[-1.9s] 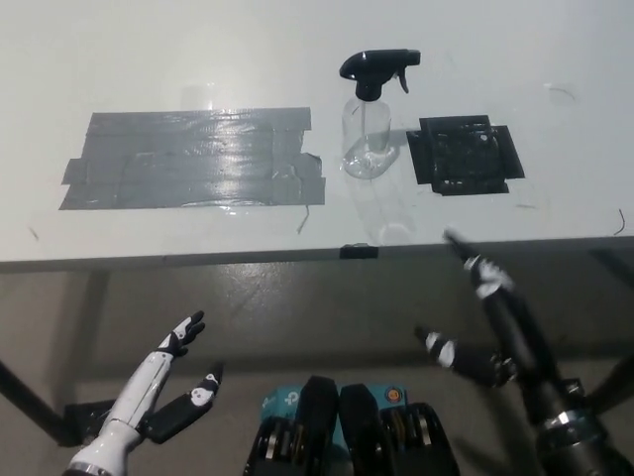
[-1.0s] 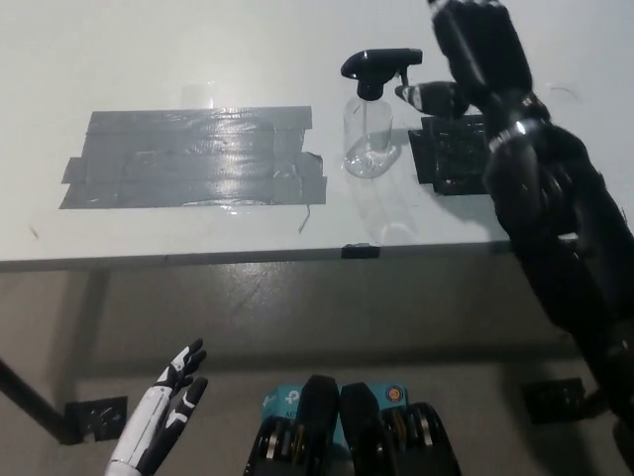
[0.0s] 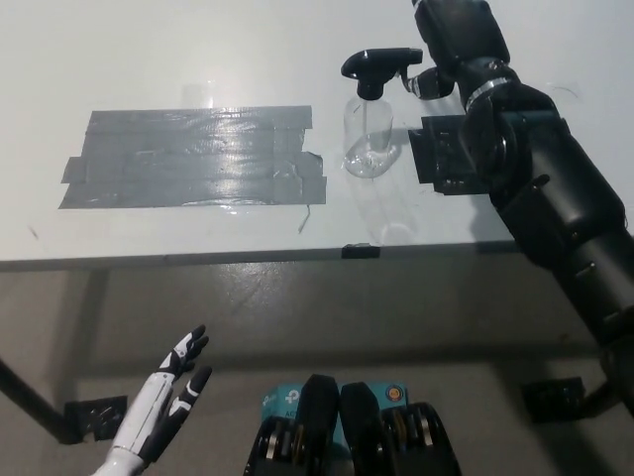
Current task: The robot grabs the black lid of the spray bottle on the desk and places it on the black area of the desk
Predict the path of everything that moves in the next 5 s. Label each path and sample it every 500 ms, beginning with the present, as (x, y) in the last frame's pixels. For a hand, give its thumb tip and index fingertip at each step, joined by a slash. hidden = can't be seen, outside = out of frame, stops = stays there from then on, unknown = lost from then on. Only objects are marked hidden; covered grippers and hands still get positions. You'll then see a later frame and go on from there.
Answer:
black spray lid with clear tube: (375, 71) (375, 70) (375, 68) (375, 68) (372, 68) (373, 68) (373, 64) (367, 36) (357, 54) (352, 82) (350, 84)
left robot hand: (209, 368)/(203, 326) (210, 362)/(204, 319) (210, 355)/(204, 311) (211, 350)/(205, 306) (214, 345)/(207, 301) (217, 337)/(210, 293) (221, 328)/(215, 283) stops
right robot hand: (405, 84)/(398, 0) (392, 84)/(384, 0) (397, 84)/(385, 0) (389, 86)/(377, 0) (383, 84)/(375, 0) (386, 85)/(372, 36) (386, 78)/(371, 42) (383, 34)/(369, 14) (419, 5)/(411, 0) (477, 0)/(470, 0) (419, 12)/(426, 0)

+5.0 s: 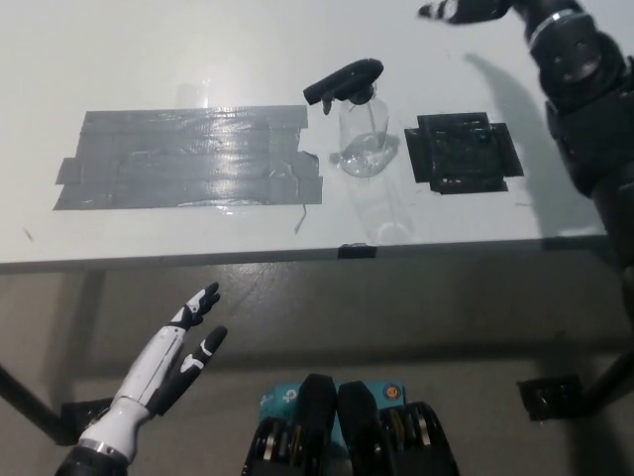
black spray lid with clear tube: (350, 84) (358, 65) (366, 67) (370, 64) (373, 59) (395, 57) (415, 36) hidden (514, 73) (473, 86) (474, 95)
left robot hand: (225, 328)/(217, 283) (231, 319)/(222, 274) (243, 324)/(227, 275) (246, 324)/(228, 273) (238, 324)/(229, 272) (224, 320)/(231, 268) (223, 315)/(235, 264) stops
right robot hand: (419, 12)/(426, 0) (306, 106)/(295, 0) (319, 121)/(293, 14) (349, 122)/(333, 19) (369, 106)/(360, 34) (384, 84)/(382, 49) (410, 61)/(411, 29) (503, 11)/(517, 4) (520, 61)/(518, 52) (457, 145)/(479, 94) (474, 119)/(501, 54)

